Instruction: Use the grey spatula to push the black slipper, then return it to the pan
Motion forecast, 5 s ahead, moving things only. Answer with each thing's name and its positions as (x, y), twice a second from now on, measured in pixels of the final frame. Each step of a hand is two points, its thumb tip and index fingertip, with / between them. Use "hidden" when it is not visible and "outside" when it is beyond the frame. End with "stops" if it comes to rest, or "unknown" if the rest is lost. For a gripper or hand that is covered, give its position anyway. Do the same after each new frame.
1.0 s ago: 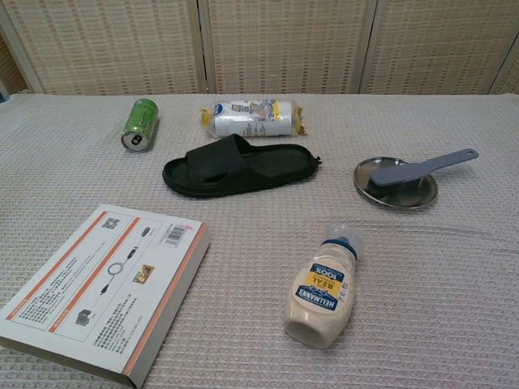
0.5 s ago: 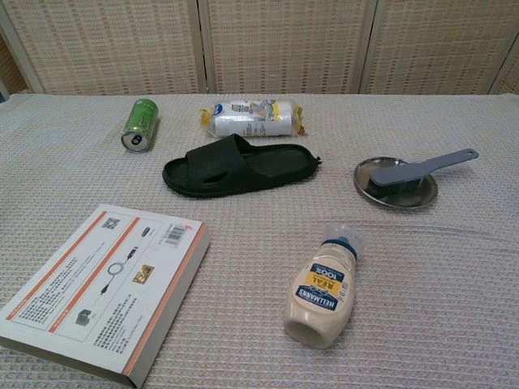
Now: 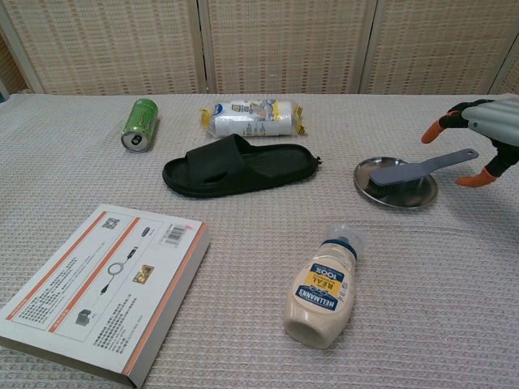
grey long-handled brush: (417, 173) (417, 173) (416, 172) (419, 173) (424, 171) (414, 152) (363, 139) (306, 146) (297, 155) (292, 157) (304, 153)
robot hand with orange fingertips: (457, 182)/(424, 141) (414, 189)/(388, 154) (404, 183)/(388, 165) (405, 184)/(394, 164) (407, 182)/(397, 158) (395, 165)/(383, 140) (349, 152)/(335, 129) (300, 160)/(285, 137) (292, 170)/(277, 148) (286, 171)/(271, 149) (298, 168)/(284, 146)

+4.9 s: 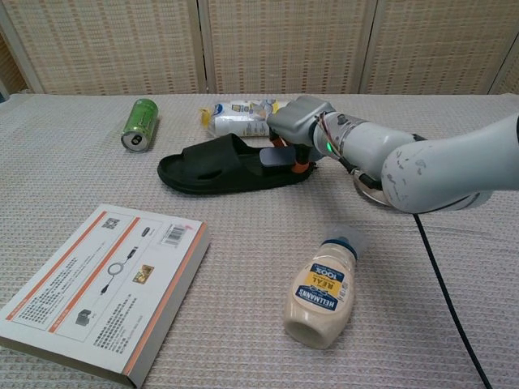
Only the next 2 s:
grey long-handled brush: (300, 155) (322, 148) (386, 145) (422, 166) (423, 169)
robot hand with orange fingertips: (294, 169)/(280, 148) (314, 163)/(300, 141) (377, 160)/(361, 136) (411, 181)/(395, 157) (413, 180)/(383, 150)

